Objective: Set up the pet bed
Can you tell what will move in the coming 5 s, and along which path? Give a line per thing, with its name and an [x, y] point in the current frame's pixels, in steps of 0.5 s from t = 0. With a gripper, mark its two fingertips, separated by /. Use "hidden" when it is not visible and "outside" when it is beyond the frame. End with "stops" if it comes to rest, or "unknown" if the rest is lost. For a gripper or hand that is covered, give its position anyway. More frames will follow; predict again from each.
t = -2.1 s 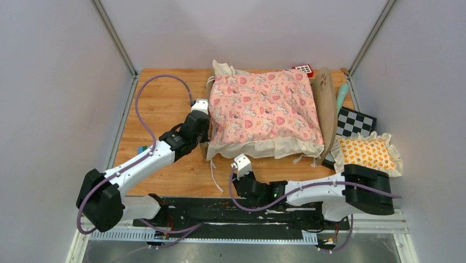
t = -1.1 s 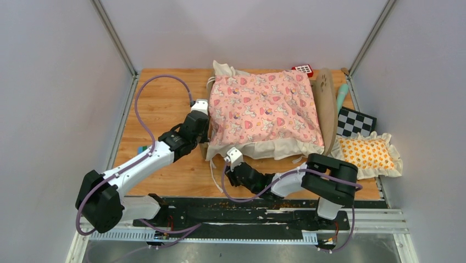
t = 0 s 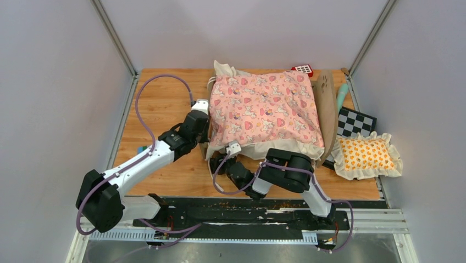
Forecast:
robot's left gripper: [205, 132]/[205, 132] [205, 131]/[205, 131] [206, 131]/[206, 131] [206, 131]/[206, 131] [206, 131]/[206, 131] [207, 132]/[207, 132] [206, 132]/[207, 132] [203, 129]/[211, 131] [187, 130]/[199, 132] [178, 139]/[189, 142] [177, 141]/[188, 143]
robot's right gripper: [209, 157]/[219, 153] [206, 153]/[210, 151] [218, 157]/[218, 156] [217, 169]/[218, 168] [218, 174]/[218, 173] [219, 175]/[219, 175] [220, 180]/[223, 177] [223, 179]/[231, 173] [210, 186]/[217, 178] [213, 187]/[219, 180] [215, 185]/[215, 185]

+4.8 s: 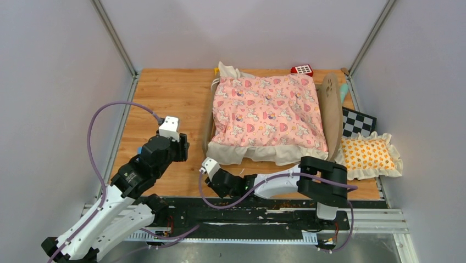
robot's right gripper: [213, 187]/[215, 184] [221, 181]/[221, 180] [224, 176]/[224, 175] [227, 170]/[227, 170] [228, 171]/[229, 165] [233, 177]/[232, 167] [228, 182]/[219, 174] [228, 178]/[219, 175] [230, 175]/[221, 173] [228, 175]/[219, 174] [227, 178]/[219, 177]

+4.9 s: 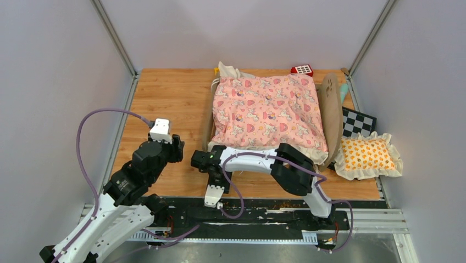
robot's left gripper: [171, 140]/[184, 142] [171, 141]/[184, 142] [172, 141]/[184, 142] [184, 148]/[196, 150] [199, 159]/[208, 159] [207, 164]/[214, 163] [207, 166]/[214, 164] [209, 165]/[215, 163] [211, 166]/[217, 164] stops

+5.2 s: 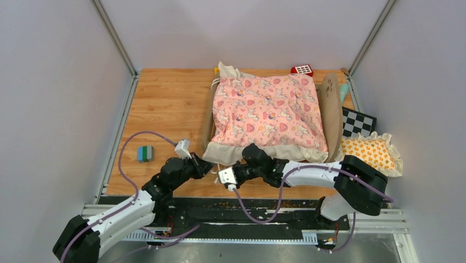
robot's left gripper: [213, 164]/[213, 164] [212, 165]/[212, 165] [212, 164]/[212, 164] [212, 164]/[212, 164] [212, 164]/[212, 164] [213, 163]/[213, 163] [214, 162]/[214, 162] [214, 162]/[215, 162] [211, 161]/[215, 160] [207, 158]/[212, 158] [196, 161]/[204, 160]
robot's right gripper: [218, 178]/[218, 178] [218, 175]/[218, 174] [215, 170]/[216, 170] [222, 171]/[222, 170] [218, 167]/[219, 167] [217, 171]/[217, 170] [216, 174]/[216, 174] [214, 172]/[214, 172] [212, 171]/[212, 171] [211, 168]/[211, 168] [207, 165]/[207, 165]

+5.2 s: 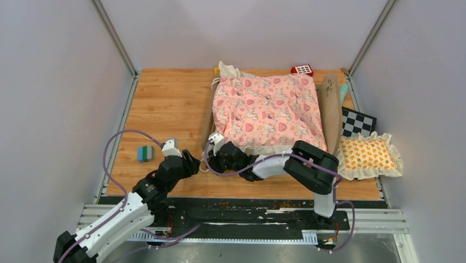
robot's left gripper: [189, 163]/[199, 161] [187, 160]/[190, 159] [195, 161]/[198, 161] [198, 161]/[200, 161] [195, 159]/[199, 158] [198, 163]/[207, 162] [206, 163]/[209, 163] [207, 164]/[207, 164] [202, 156]/[208, 157] [213, 165]/[219, 171] [219, 170]/[225, 176]
robot's right gripper: [207, 165]/[207, 165] [207, 165]/[208, 165] [208, 164]/[208, 164] [206, 162]/[206, 162] [218, 169]/[218, 168] [224, 177]/[224, 177] [224, 178]/[225, 178] [226, 178]/[226, 178] [227, 178]/[228, 178] [228, 177]/[229, 176] [229, 174]/[229, 173]

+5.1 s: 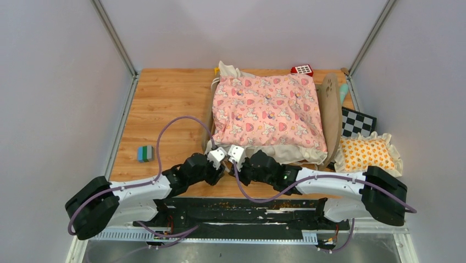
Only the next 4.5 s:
robot's left gripper: [218, 167]/[224, 174] [216, 167]/[222, 173] [217, 170]/[219, 172] [218, 171]/[218, 171] [215, 157]/[215, 157] [219, 150]/[219, 150] [229, 157]/[231, 159] [225, 151]/[236, 160] [194, 141]/[209, 145] [202, 164]/[212, 164]
robot's right gripper: [229, 174]/[229, 173] [229, 174]/[229, 174] [229, 174]/[229, 174] [229, 175]/[229, 174] [228, 177]/[228, 177] [217, 185]/[217, 185] [214, 185]/[215, 185] [214, 185]/[214, 185] [216, 185]/[216, 184] [218, 181]/[218, 181]

